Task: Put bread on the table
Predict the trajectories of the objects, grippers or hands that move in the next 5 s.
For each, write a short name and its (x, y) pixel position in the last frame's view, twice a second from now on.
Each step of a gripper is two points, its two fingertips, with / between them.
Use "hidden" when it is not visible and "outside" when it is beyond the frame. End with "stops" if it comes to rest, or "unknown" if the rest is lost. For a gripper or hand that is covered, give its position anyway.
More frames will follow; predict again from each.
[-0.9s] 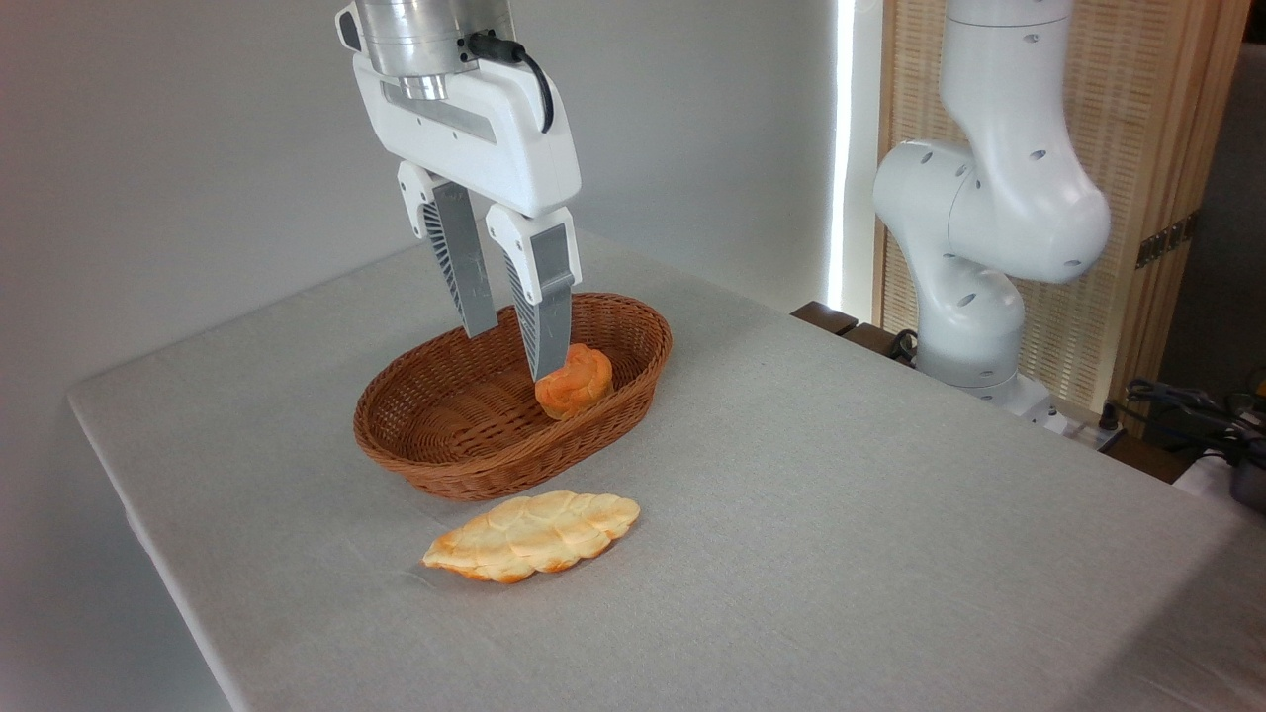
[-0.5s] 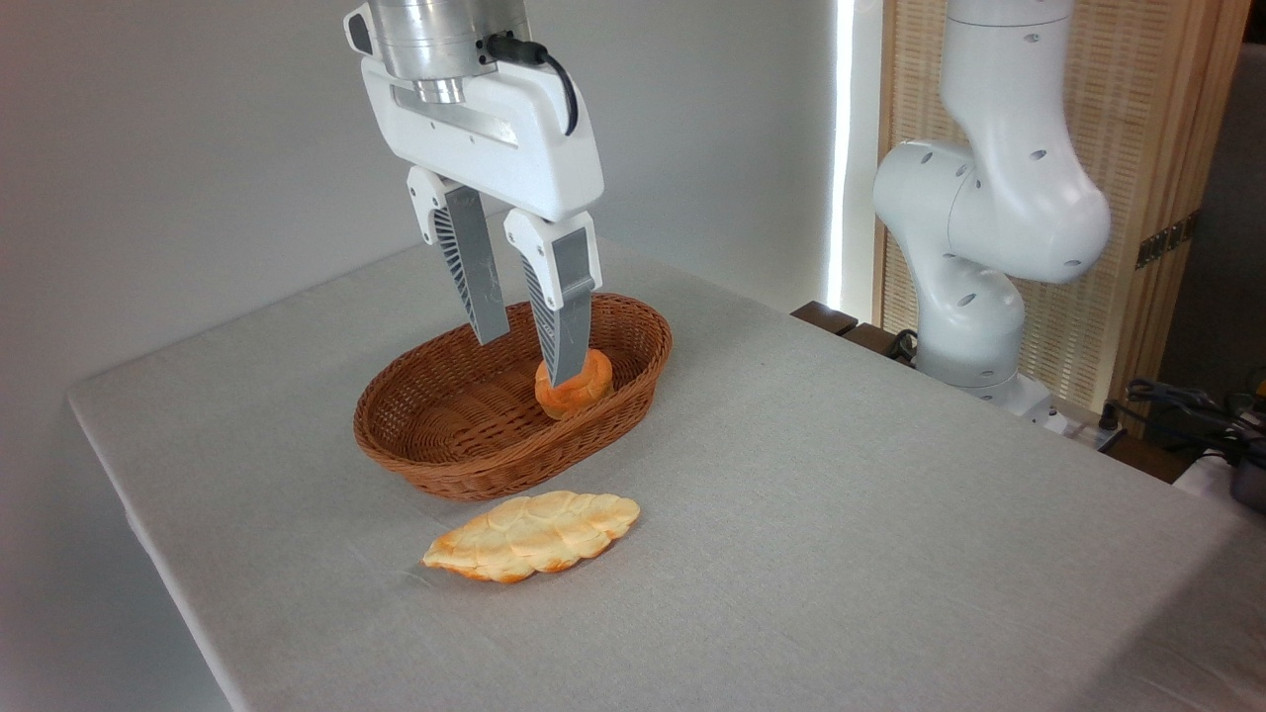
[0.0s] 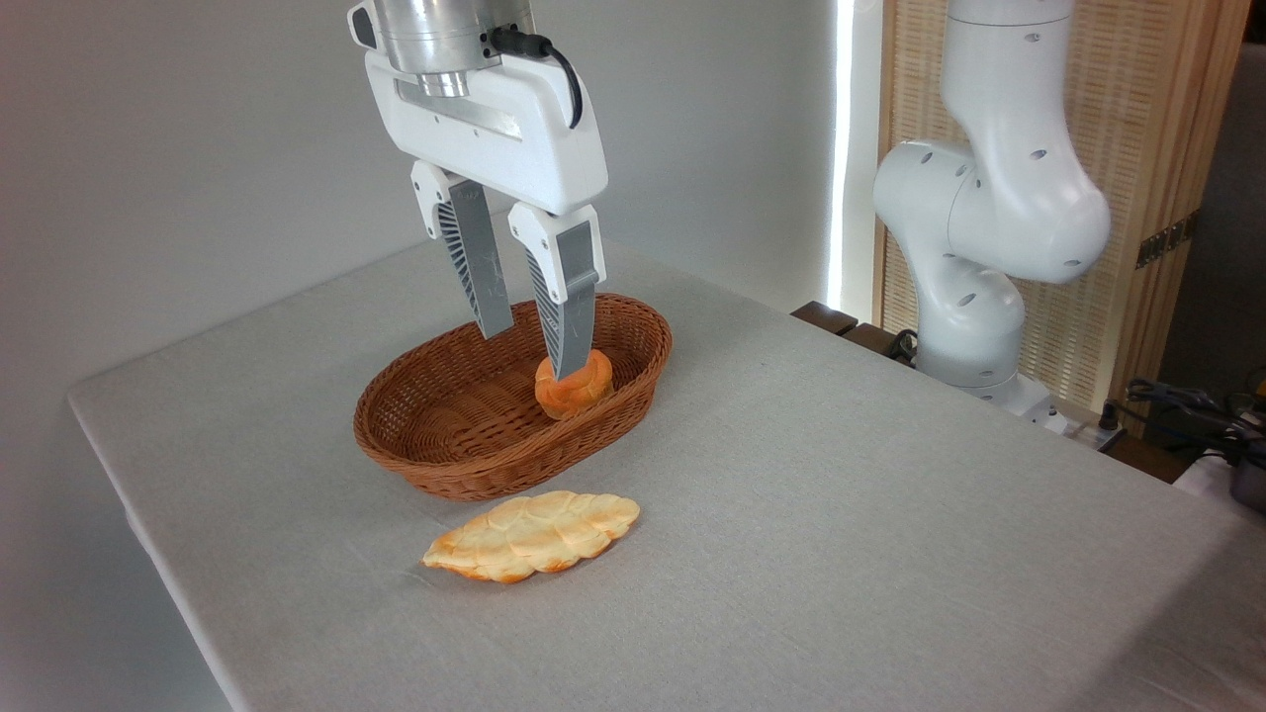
round orange bread roll: (574, 382) (574, 382) (574, 382) (574, 382) (574, 382) (574, 382) (574, 382) (575, 384) (560, 375) (559, 353) (683, 375)
robot gripper: (498, 332)/(570, 374) (487, 324)/(552, 368) (500, 295)/(556, 332) (515, 288)/(564, 322) (529, 320)/(581, 352) (537, 353)/(591, 381) (543, 367)/(592, 394) (548, 376)/(590, 399) (534, 363)/(570, 382) (535, 341)/(570, 359) (658, 358)/(693, 381)

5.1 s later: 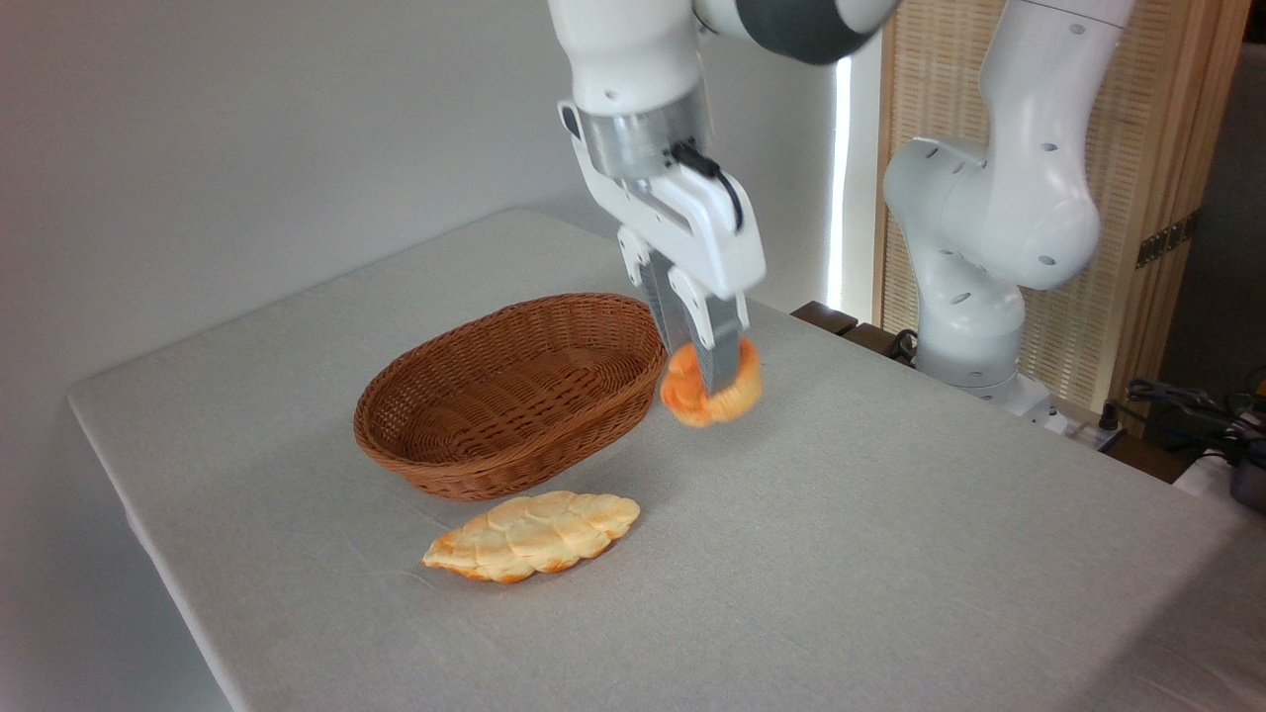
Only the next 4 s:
round orange bread roll: (712, 382) (708, 504) (743, 546) (741, 547) (747, 552) stops
robot gripper: (686, 364)/(722, 388) (683, 485)/(718, 514) (713, 530)/(755, 564) (690, 508)/(738, 544) (600, 405)/(659, 446) (510, 303)/(580, 348) (491, 324)/(560, 374) (463, 332)/(534, 382) (475, 344)/(548, 390)

